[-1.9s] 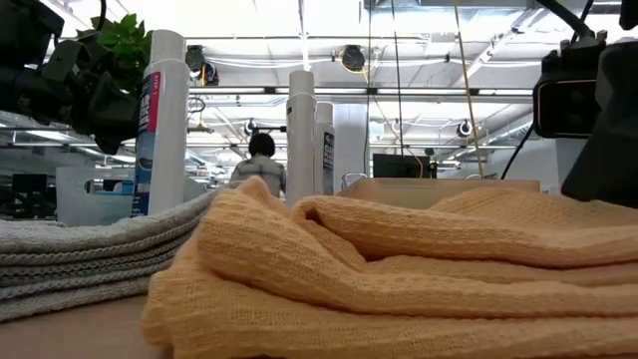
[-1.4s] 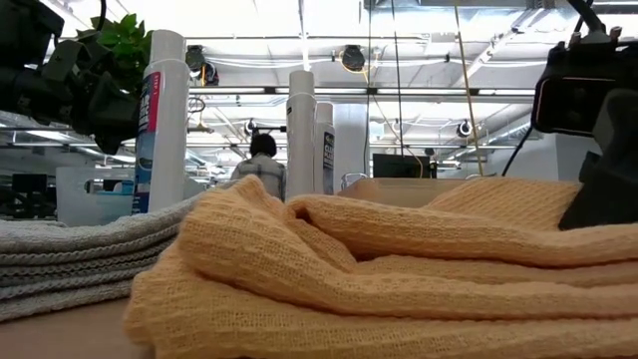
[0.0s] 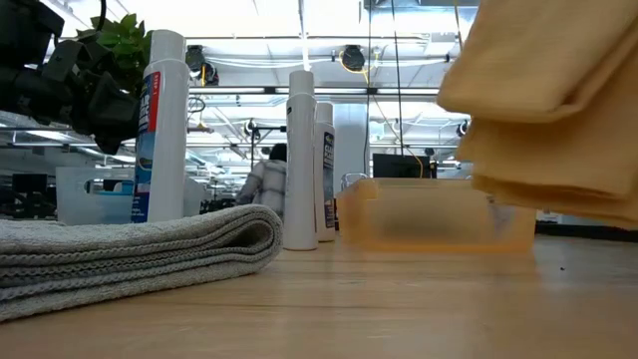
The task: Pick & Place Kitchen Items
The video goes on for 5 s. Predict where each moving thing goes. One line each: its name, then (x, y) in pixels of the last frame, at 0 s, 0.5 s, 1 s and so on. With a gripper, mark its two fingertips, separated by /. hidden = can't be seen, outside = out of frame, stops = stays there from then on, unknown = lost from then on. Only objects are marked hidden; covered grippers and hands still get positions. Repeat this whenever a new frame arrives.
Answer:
folded orange towel: (563, 110) (572, 104) (545, 104) (460, 109) (403, 124) (391, 154) (388, 165) (393, 170) (404, 171) (427, 186) (438, 200)
robot's right gripper: outside outside (521, 24)/(521, 24) (446, 46)/(446, 46) (415, 80)/(415, 80) (397, 102)/(397, 102) (396, 112)/(396, 112) (405, 122)/(405, 122) (413, 120)/(413, 120) (431, 134)/(431, 134) (439, 173)/(438, 173)

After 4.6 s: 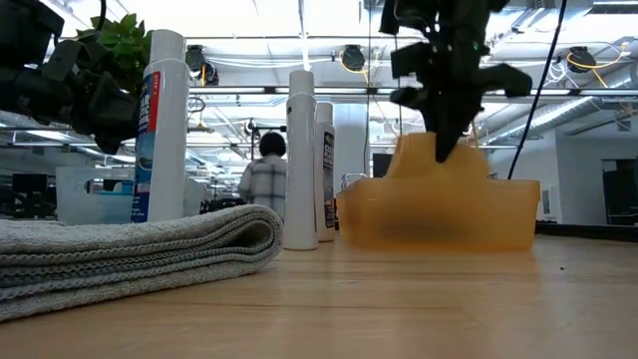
folded orange towel: (432, 189) (440, 202) (448, 204) (455, 214) (458, 219) (458, 219) (459, 219) (459, 219) (459, 219) (462, 220) (465, 221)
robot's right gripper: (435, 145)/(435, 145) (438, 175)/(437, 175) (441, 160)/(439, 161) (432, 152)/(423, 160) (417, 119)/(407, 126) (429, 186)/(428, 186) (421, 177)/(421, 177) (399, 185)/(399, 185) (396, 196)/(396, 196) (408, 161)/(408, 161) (430, 192)/(430, 192)

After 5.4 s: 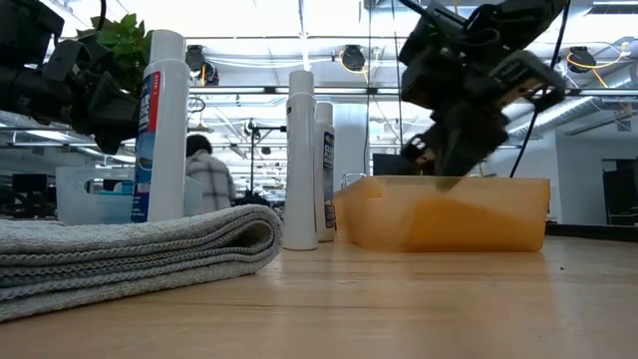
robot's right gripper: (437, 153)/(437, 153) (441, 200)/(441, 200) (406, 141)/(406, 141) (397, 203)/(397, 203) (394, 169)/(394, 169) (456, 177)/(456, 177) (459, 192)/(459, 192) (441, 118)/(441, 118) (461, 69)/(461, 69) (483, 78)/(483, 78) (493, 83)/(493, 83)

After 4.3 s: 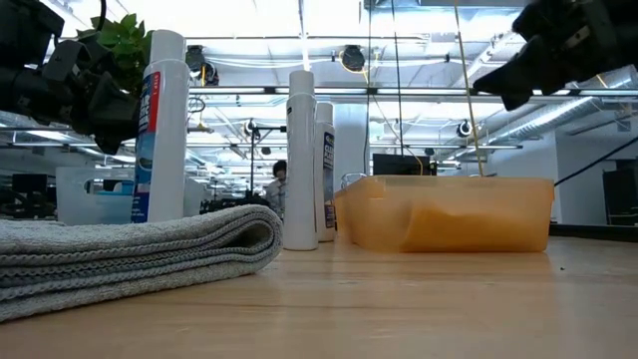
white waffle-weave towel: hidden hidden hidden hidden hidden hidden hidden hidden hidden (20, 234) (35, 125)
robot's left gripper: (167, 129)/(164, 121) (167, 129)/(164, 121) (167, 129)/(165, 121) (166, 110)/(162, 97) (155, 59)/(145, 36) (107, 46)/outside (31, 149)/outside (32, 231)/outside outside outside (17, 72)/(13, 68)
robot's right gripper: (477, 70)/(477, 70) (490, 83)/(490, 83) (497, 74)/(497, 74) stops

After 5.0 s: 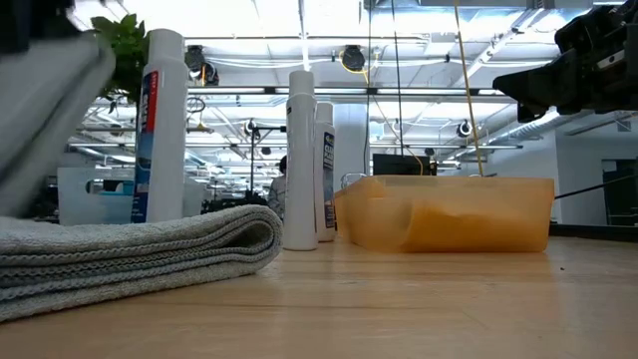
white waffle-weave towel: (35, 125) hidden (284, 35) (306, 79) (326, 109) (334, 107) (339, 113) (340, 120) (346, 121) (360, 88) (412, 81)
robot's left gripper: (17, 72)/(13, 68) outside outside (295, 29)/(295, 27) (311, 19)/(311, 17) (319, 46)/(318, 44) (319, 64)/(319, 63) (318, 62)/(318, 60) (323, 64)/(324, 62) (330, 33)/(329, 28) outside
robot's right gripper: (497, 78)/(497, 78) (497, 78)/(497, 78) (500, 74)/(500, 74) (504, 32)/(504, 32) (499, 11)/(499, 11) outside outside (335, 15)/(332, 47) (337, 47)/(337, 66) (353, 29)/(353, 30) (403, 23)/(403, 24)

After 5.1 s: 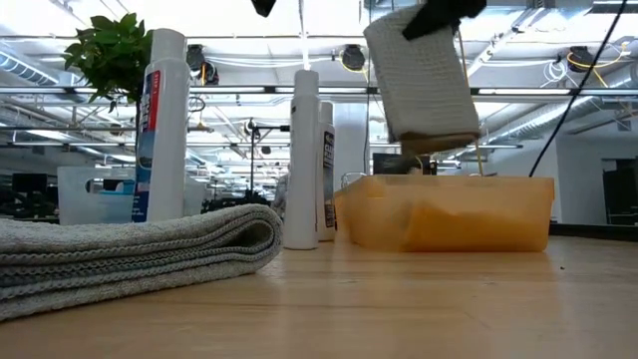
white waffle-weave towel: (424, 81) (443, 134) (452, 120) (438, 105) (426, 59) (431, 56) (442, 96) (451, 134) (451, 156) (447, 176) (444, 186)
robot's right gripper: (408, 31)/(408, 31) (425, 68)/(425, 69) (436, 47)/(436, 48) (429, 55)/(429, 55) (418, 9)/(418, 9) outside (423, 40)/(423, 41) (433, 74)/(432, 74) (427, 108)/(427, 109) (420, 146)/(420, 147) (408, 177)/(408, 177)

